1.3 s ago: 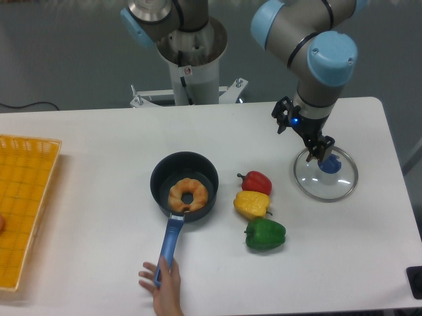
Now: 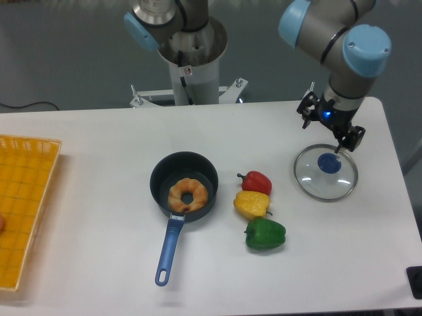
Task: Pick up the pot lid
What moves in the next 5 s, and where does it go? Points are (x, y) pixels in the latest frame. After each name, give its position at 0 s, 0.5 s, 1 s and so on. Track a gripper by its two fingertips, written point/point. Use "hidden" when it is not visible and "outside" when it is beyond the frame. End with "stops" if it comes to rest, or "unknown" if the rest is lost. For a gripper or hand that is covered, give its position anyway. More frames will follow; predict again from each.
gripper: (337, 150)/(308, 128) (337, 156)/(316, 129) (344, 161)/(326, 133) (342, 163)/(325, 135) (346, 171)/(328, 143) (343, 175)/(323, 149) (342, 177)/(322, 151) (340, 178)/(320, 153) (338, 179)/(319, 154) (336, 177)/(321, 157) (335, 175)/(323, 159)

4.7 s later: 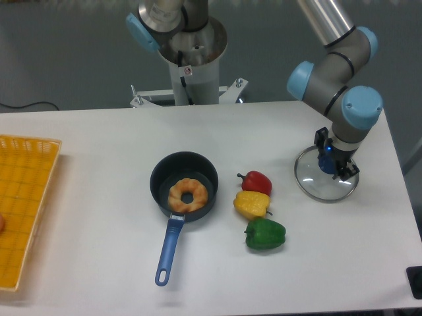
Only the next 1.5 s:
glass pot lid with blue knob: (326, 172) (328, 171) (330, 165) (331, 159)
gripper: (335, 176)/(322, 158) (335, 174)/(323, 159) (338, 168)/(326, 153) (339, 159)/(327, 143)

